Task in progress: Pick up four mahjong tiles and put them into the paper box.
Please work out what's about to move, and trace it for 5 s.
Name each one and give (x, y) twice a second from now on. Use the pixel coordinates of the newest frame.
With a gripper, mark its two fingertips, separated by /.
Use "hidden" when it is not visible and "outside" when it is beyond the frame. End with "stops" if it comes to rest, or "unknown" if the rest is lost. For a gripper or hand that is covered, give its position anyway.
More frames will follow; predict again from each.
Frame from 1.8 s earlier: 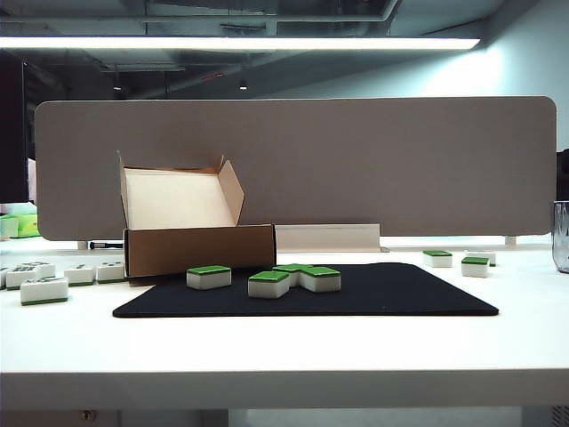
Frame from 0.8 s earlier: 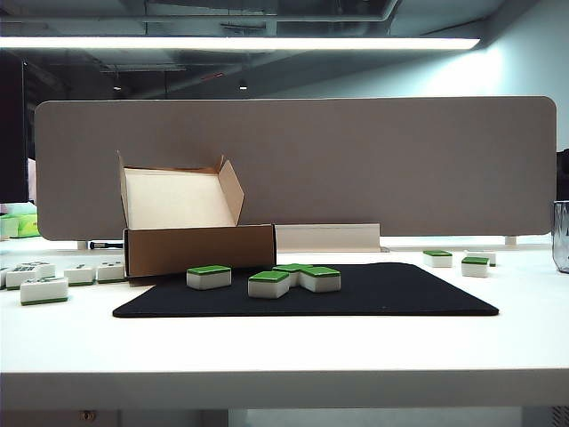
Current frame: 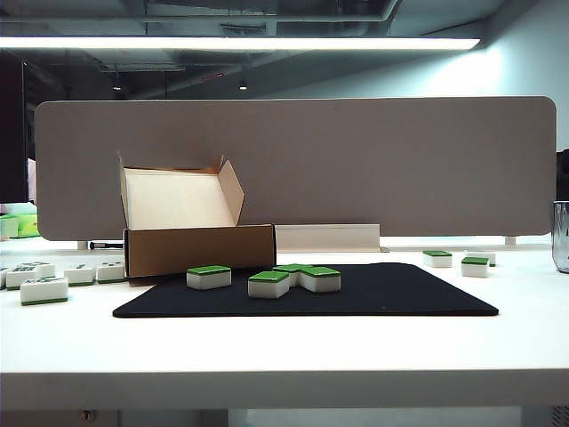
green and white mahjong tile: (209, 278) (209, 278) (209, 278) (209, 278) (209, 278) (209, 278) (209, 278) (209, 278) (210, 278) (210, 225) hidden
robot's left gripper: outside outside outside outside outside (155, 60)/(157, 59) (190, 160)/(221, 155) (194, 248)/(221, 252) (205, 280)/(219, 283) (209, 193)/(222, 197) (188, 238)/(201, 243)

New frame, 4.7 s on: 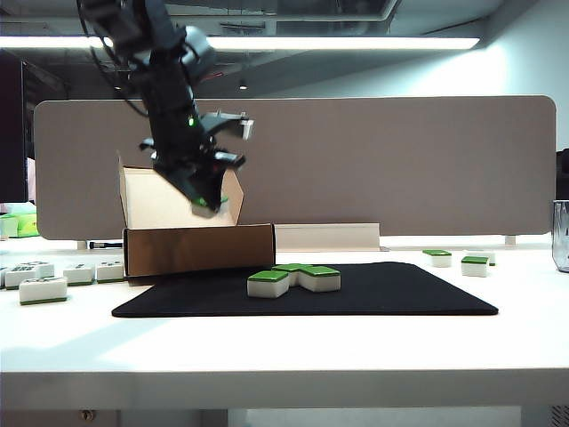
green and white mahjong tile: (269, 285) (269, 285) (269, 285) (269, 285) (270, 285) (265, 236) (230, 185) (178, 222) hidden hidden hidden
robot's left gripper: (201, 206)/(214, 210) (191, 241)/(204, 246) (188, 240)/(210, 248) (214, 192)/(240, 183) (253, 273)/(285, 268) (250, 291)/(270, 293) (221, 189)/(238, 192) (171, 225)/(187, 228) (187, 256)/(203, 258) (188, 260)/(212, 260) (189, 223)/(213, 223)

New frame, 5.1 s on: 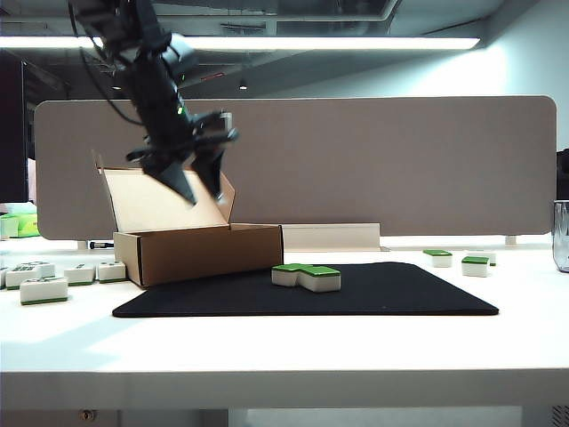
green and white mahjong tile: (292, 275) (289, 274) (285, 273) (256, 237) (211, 197) hidden hidden hidden hidden hidden hidden
green and white mahjong tile: (320, 279) (320, 279) (320, 279) (320, 279) (320, 279) (320, 279) (320, 279) (320, 279) (320, 279) (317, 279) (301, 253)
robot's left gripper: (198, 206)/(222, 203) (267, 219)/(293, 213) (273, 276)/(300, 277) (274, 203)/(290, 203) (183, 217)/(198, 220) (176, 250)/(192, 253) (170, 239)/(196, 242) (221, 182)/(248, 177) (306, 244)/(337, 242) (312, 282)/(351, 276) (300, 284)/(324, 286)

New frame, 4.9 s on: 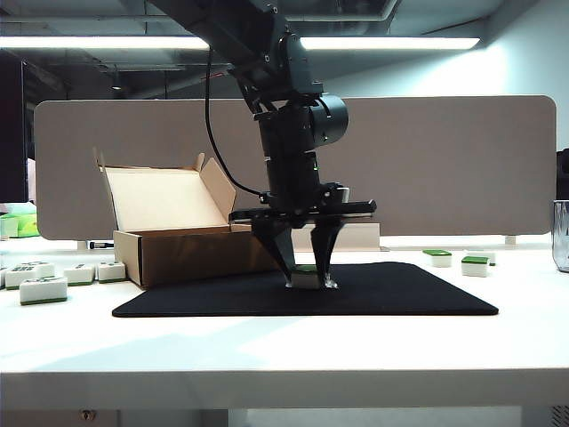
green and white mahjong tile: (309, 277) (273, 182) (204, 220) (204, 244) hidden hidden hidden hidden hidden hidden hidden
robot's left gripper: (298, 285)/(328, 286) (261, 187)/(281, 188) (195, 223)/(214, 225) (199, 250)/(218, 251) (199, 248)/(222, 250) (188, 212)/(210, 216) (166, 133)/(188, 135) (55, 61)/(80, 65) outside outside outside

